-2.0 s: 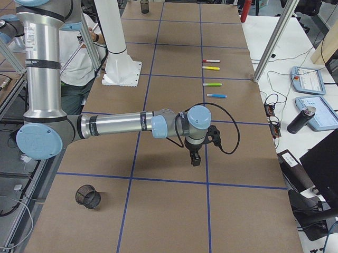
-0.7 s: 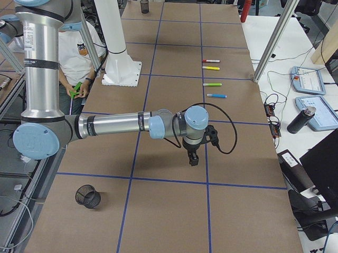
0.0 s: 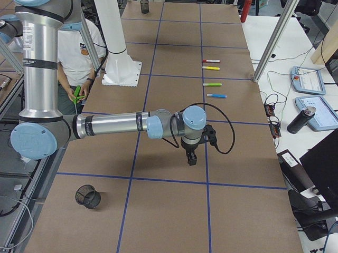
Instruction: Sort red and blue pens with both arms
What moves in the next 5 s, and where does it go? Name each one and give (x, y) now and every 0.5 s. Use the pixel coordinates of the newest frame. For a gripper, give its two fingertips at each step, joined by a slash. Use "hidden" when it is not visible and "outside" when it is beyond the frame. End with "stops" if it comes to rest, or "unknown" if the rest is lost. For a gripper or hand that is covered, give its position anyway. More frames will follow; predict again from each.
robot's left gripper: outside/(184, 2) (185, 2)/(184, 5) (190, 8)/(188, 11) (199, 21)/(197, 25) (208, 36)/(206, 40) (211, 48)/(211, 53) (215, 55)/(215, 61) (215, 58)/(215, 63) (215, 61)/(215, 65) stops

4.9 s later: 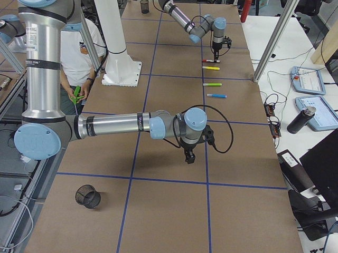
red and white pen: (211, 61) (212, 59) (211, 44) (210, 29) (200, 16) (188, 5) hidden hidden hidden hidden (143, 2)
robot's left gripper: (215, 63)/(215, 65) (216, 61)/(216, 62) (214, 49)/(214, 50) (213, 32)/(213, 33) (203, 18)/(203, 19) (190, 10)/(190, 10) outside outside outside outside/(154, 0) (153, 0)/(153, 1)
robot's right gripper: (182, 144)/(187, 160) (188, 142)/(194, 158) (195, 140)/(201, 155) (195, 139)/(201, 155) (196, 138)/(202, 154) (196, 138)/(202, 153) (196, 137)/(202, 152) (196, 136)/(202, 151) stops

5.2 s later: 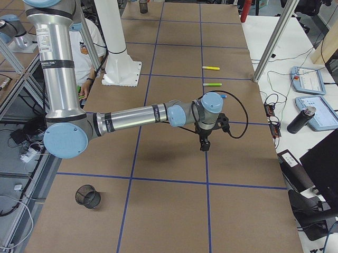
robot's left gripper: outside/(153, 0) outside (150, 0)/(150, 1) (149, 0)/(150, 1) (147, 3)/(147, 3) (146, 2)/(147, 4) outside outside outside outside outside
robot's right gripper: (197, 134)/(202, 149) (197, 134)/(201, 149) (196, 134)/(201, 149) (196, 133)/(200, 149) (196, 133)/(200, 149) (195, 134)/(200, 149) (195, 133)/(199, 148) (199, 126)/(202, 140) (214, 107)/(217, 120) (220, 98)/(221, 108) (222, 93)/(223, 102)

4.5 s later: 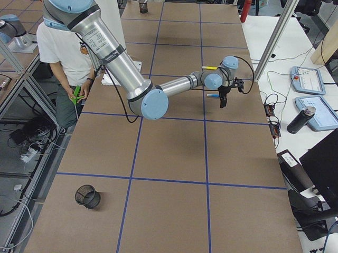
blue pen: (217, 96) (217, 96) (217, 96) (217, 96) (217, 95) (218, 96) (219, 113) (221, 131) (204, 156) (176, 171) (140, 179)
robot's right gripper: (220, 98)/(221, 109) (222, 93)/(223, 102) (222, 92)/(222, 100) (221, 94)/(221, 100) (220, 96)/(220, 99) (223, 93)/(223, 95) (229, 100)/(228, 102) (227, 130)/(227, 132) (215, 156)/(215, 159) (180, 175)/(179, 179) (141, 183)/(141, 187)

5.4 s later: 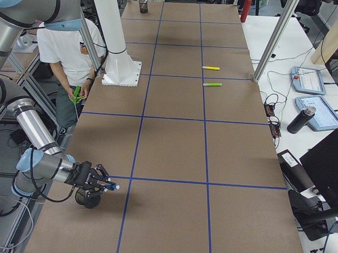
blue pen: (107, 186) (101, 189) (96, 191) (91, 194) (90, 195) (89, 197) stops
robot's left gripper: outside outside outside outside outside outside outside outside outside outside/(200, 4) (199, 5)/(198, 9)
robot's right gripper: (115, 186)/(114, 189) (103, 190)/(101, 193) (99, 193)/(97, 197) (95, 195)/(92, 198) (92, 197)/(90, 201) (93, 195)/(88, 201) (99, 187)/(88, 205) (122, 200)/(112, 223) (165, 186)/(162, 208) (181, 155)/(181, 174) (182, 145)/(183, 162)

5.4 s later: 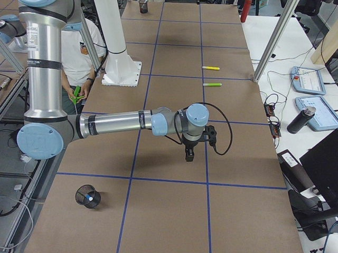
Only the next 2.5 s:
robot's right gripper: (186, 142)/(188, 159) (192, 141)/(194, 158) (193, 143)/(196, 160) stops

